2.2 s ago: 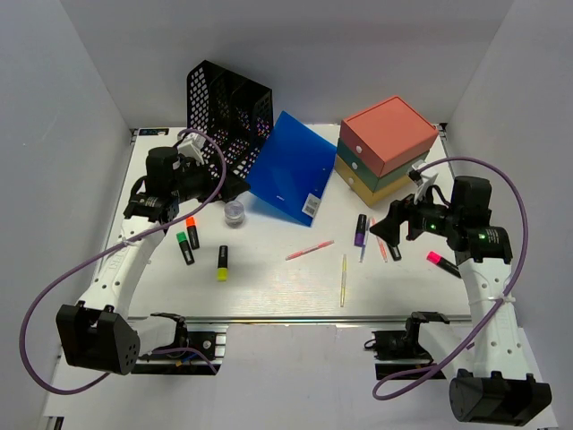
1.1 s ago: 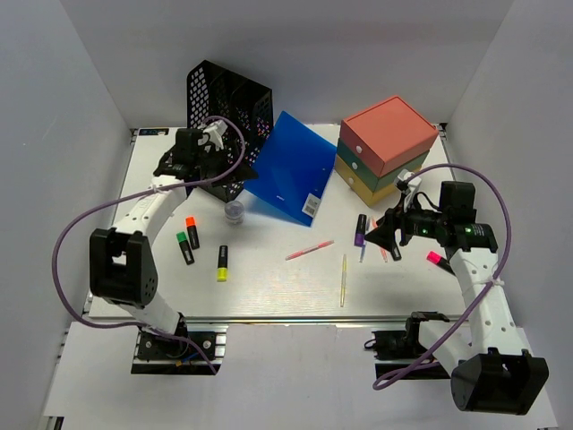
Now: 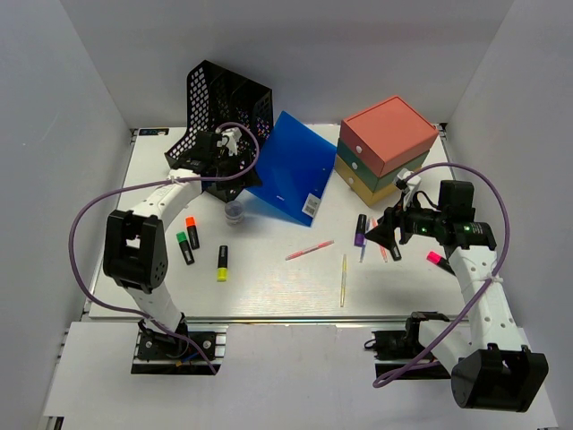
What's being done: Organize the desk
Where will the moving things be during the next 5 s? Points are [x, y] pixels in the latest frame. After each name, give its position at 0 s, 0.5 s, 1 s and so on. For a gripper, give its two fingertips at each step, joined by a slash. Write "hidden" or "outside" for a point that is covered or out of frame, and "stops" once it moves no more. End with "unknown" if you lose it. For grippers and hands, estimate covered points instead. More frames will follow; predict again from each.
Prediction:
blue clipboard: [292, 168] [292, 168] [292, 168] [295, 168] [298, 168] [302, 167] [306, 163] [302, 136] [287, 90] [236, 49] [212, 44]
robot's left gripper: [241, 186]/[261, 184] [245, 188]/[264, 186] [254, 180]/[270, 178] [261, 181]/[273, 178] [276, 184]/[288, 182] [285, 176]/[292, 175] [289, 177]/[289, 177] [286, 162]/[286, 162] [266, 132]/[266, 132] [223, 96]/[223, 96] [202, 86]/[202, 86]

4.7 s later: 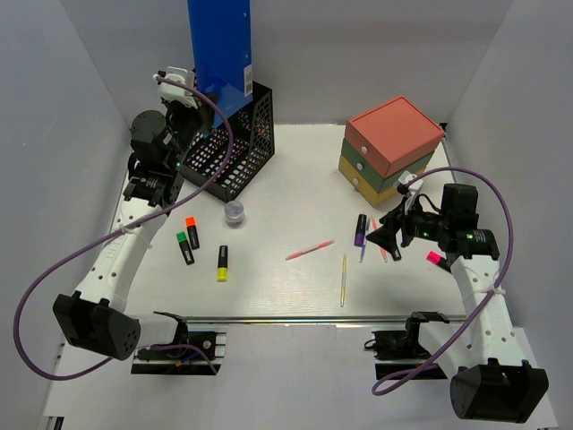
blue clipboard: [221, 45] [208, 43] [218, 54] [225, 67] [225, 85] [225, 104] [229, 120] [230, 125] [228, 123] [227, 118] [227, 108]
robot's left gripper: [214, 92]/[214, 92] [205, 90]/[205, 90] [217, 102]/[217, 102] [220, 109]/[220, 109] [222, 131]/[222, 131] [222, 145]/[222, 145] [214, 149]/[227, 152] [203, 117]/[225, 122] [208, 115]/[221, 117] [216, 118]/[216, 118] [224, 110]/[224, 110]

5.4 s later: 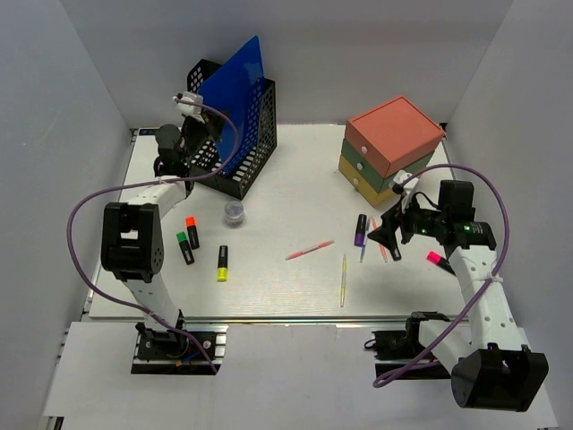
blue clipboard: [231, 104] [232, 112] [234, 120] stops
robot's left gripper: [228, 110]/[228, 110] [228, 124]/[229, 124] [209, 117]/[232, 124] [190, 120]/[210, 122] [245, 153]/[251, 152] [311, 159]/[319, 160] [338, 155]/[347, 151] [348, 150]/[356, 144] [353, 152]/[360, 145] [357, 154]/[363, 146] [360, 151]/[364, 144]
robot's right gripper: [368, 234]/[381, 217] [368, 234]/[381, 218] [368, 234]/[381, 218] [367, 216]/[380, 204] [377, 189]/[377, 189] [380, 194]/[394, 191] [386, 194]/[396, 195] stops

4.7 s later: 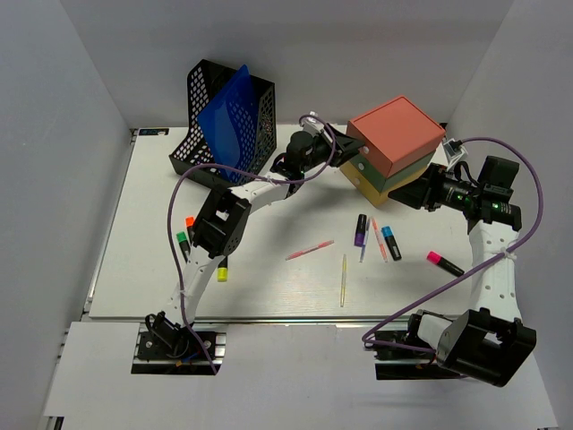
red drawer with white knob: [393, 138] [393, 138] [393, 138] [393, 138] [391, 139] [383, 142] [375, 145] stops
robot's left gripper: [359, 150]/[364, 143] [360, 153]/[364, 145] [363, 151]/[367, 143] [366, 151]/[368, 147] [365, 152]/[366, 149] [353, 155]/[354, 152] [342, 156]/[343, 153] [337, 158]/[341, 150] [325, 162]/[331, 157] [279, 191]/[279, 191] [221, 217]/[247, 215]
robot's right gripper: [389, 192]/[397, 192] [389, 193]/[397, 193] [389, 192]/[397, 192] [389, 192]/[397, 192] [389, 192]/[397, 192] [389, 192]/[397, 192] [389, 193]/[397, 192] [388, 195]/[398, 194] [385, 213]/[395, 205] [373, 239]/[377, 232] [358, 247]/[367, 232]

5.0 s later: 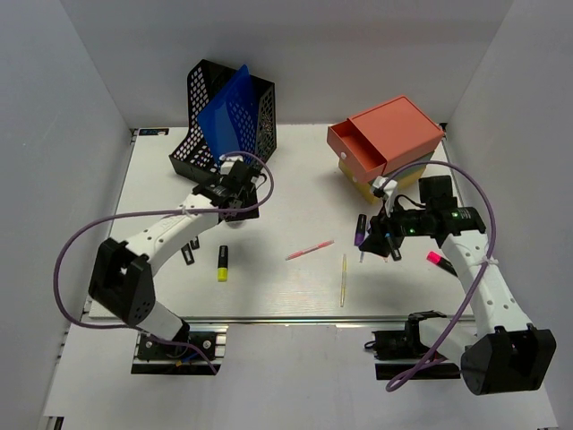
small clear round container: [234, 212] [234, 212] [234, 212] [243, 215] [290, 182] [337, 124] [353, 121] [353, 129] [354, 135] stops
robot's left gripper: [224, 215]/[248, 213] [222, 214]/[247, 214] [223, 211]/[241, 210] [234, 216]/[252, 216] [278, 176]/[294, 177] [327, 122]/[339, 120] [346, 118]/[356, 117] [341, 127]/[354, 129] [342, 133]/[356, 137] stops
robot's right gripper: [359, 246]/[368, 232] [358, 249]/[368, 233] [358, 249]/[368, 234] [360, 244]/[367, 234] [365, 231]/[365, 231] [381, 220]/[381, 220] stops

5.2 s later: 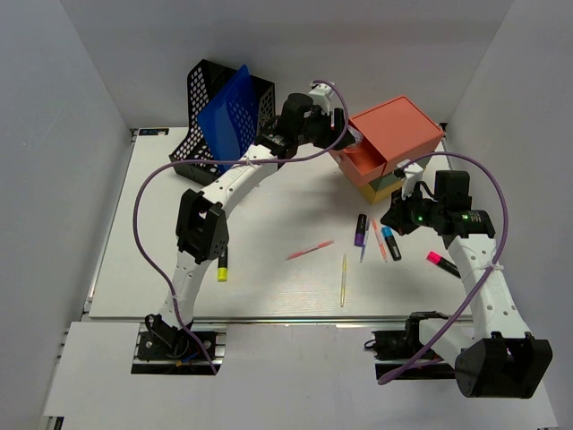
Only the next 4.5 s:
red drawer with white knob: [369, 150] [369, 150] [369, 150] [369, 150] [369, 150] [369, 150] [374, 147] [381, 143] [392, 138] [392, 138]
small clear round container: [352, 137] [353, 135] [351, 141] [348, 149] [347, 150] hidden [354, 146] [359, 143] hidden hidden
robot's left gripper: [338, 136]/[354, 139] [340, 134]/[355, 137] [339, 133]/[357, 137] [342, 122]/[358, 124] [301, 140]/[310, 141] [247, 190]/[267, 186] [245, 195]/[265, 190] [245, 198]/[265, 193] [244, 199]/[264, 193] [252, 200]/[271, 195]
robot's right gripper: [382, 219]/[382, 219] [382, 220]/[382, 220] [381, 220]/[381, 220] [375, 218]/[375, 218] [351, 198]/[351, 198] [339, 179]/[339, 179] [353, 164]/[353, 164] [359, 159]/[359, 159] [371, 150]/[371, 150] [371, 149]/[371, 149]

